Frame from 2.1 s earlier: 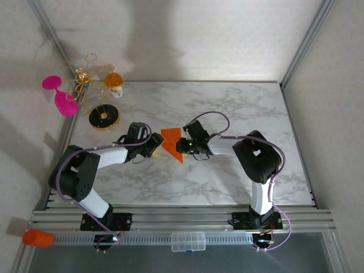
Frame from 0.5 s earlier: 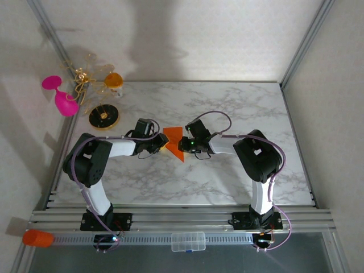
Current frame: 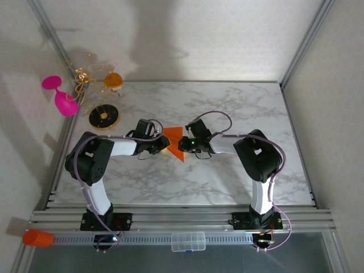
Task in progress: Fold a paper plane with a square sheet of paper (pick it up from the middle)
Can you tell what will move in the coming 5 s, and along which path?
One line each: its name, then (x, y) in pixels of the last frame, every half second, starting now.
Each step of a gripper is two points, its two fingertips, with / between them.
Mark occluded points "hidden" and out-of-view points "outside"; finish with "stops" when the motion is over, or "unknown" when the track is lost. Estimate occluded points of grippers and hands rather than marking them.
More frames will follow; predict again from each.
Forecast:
robot's left gripper: (167, 146)/(170, 144) (168, 143)/(169, 143) (169, 141)/(169, 141) (169, 140)/(169, 140) (168, 141)/(169, 140) (161, 140)/(165, 136) (160, 140)/(165, 134) (164, 142)/(169, 137) (166, 140)/(167, 139) stops

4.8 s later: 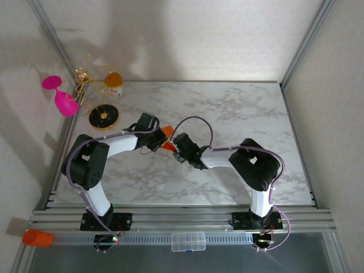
robot's left gripper: (166, 141)/(166, 140) (166, 140)/(166, 140) (163, 139)/(166, 135) (149, 133)/(153, 127) (159, 145)/(161, 142) (163, 149)/(164, 148) (163, 149)/(164, 148) (164, 145)/(165, 144) (163, 148)/(164, 147) stops

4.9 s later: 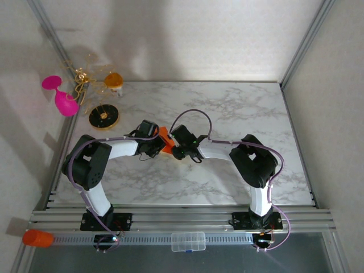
robot's left gripper: (163, 148)/(164, 147) (163, 148)/(164, 147) (162, 147)/(163, 146) (156, 145)/(157, 144) (155, 146)/(157, 144) (160, 143)/(162, 140) (162, 142)/(163, 140) (165, 143)/(166, 142) stops
robot's right gripper: (175, 152)/(179, 149) (175, 152)/(177, 150) (174, 153)/(174, 153) stops

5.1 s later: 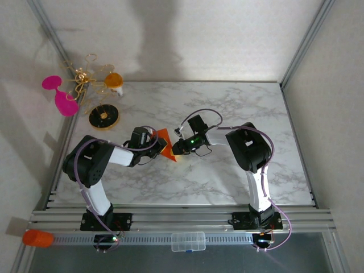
robot's right gripper: (172, 155)/(173, 155) (173, 155)/(173, 155) (172, 155)/(173, 155) (173, 155)/(173, 155) (173, 155)/(173, 155) (172, 153)/(175, 154) (177, 147)/(177, 148) (170, 153)/(171, 153) (171, 155)/(172, 155) stops

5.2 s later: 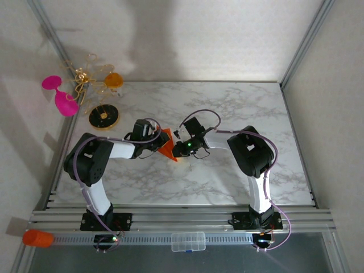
robot's left gripper: (168, 140)/(169, 139) (168, 141)/(169, 140) (168, 141)/(169, 140) (168, 141)/(169, 140) (168, 141)/(169, 140) (168, 141)/(169, 140) (168, 140)/(169, 139) (168, 137)/(169, 136) (177, 144)/(178, 143) stops
robot's right gripper: (173, 156)/(174, 156) (173, 156)/(174, 156) (172, 151)/(174, 151) (172, 155)/(174, 156) (173, 159)/(175, 159) (172, 161)/(173, 161) (173, 162)/(175, 162) (179, 161)/(181, 161) (180, 161)/(181, 161) (180, 161)/(181, 161) (181, 148)/(182, 148)

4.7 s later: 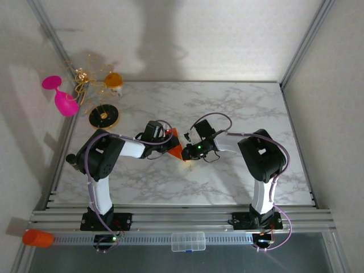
robot's right gripper: (182, 159)/(183, 159) (181, 148)/(181, 148) (180, 155)/(181, 155) (181, 155)/(182, 155) (182, 155)/(183, 155) (182, 155)/(183, 155) (179, 148)/(179, 148) (181, 151)/(181, 151) (187, 159)/(187, 159) (181, 145)/(181, 145) (182, 150)/(182, 150)

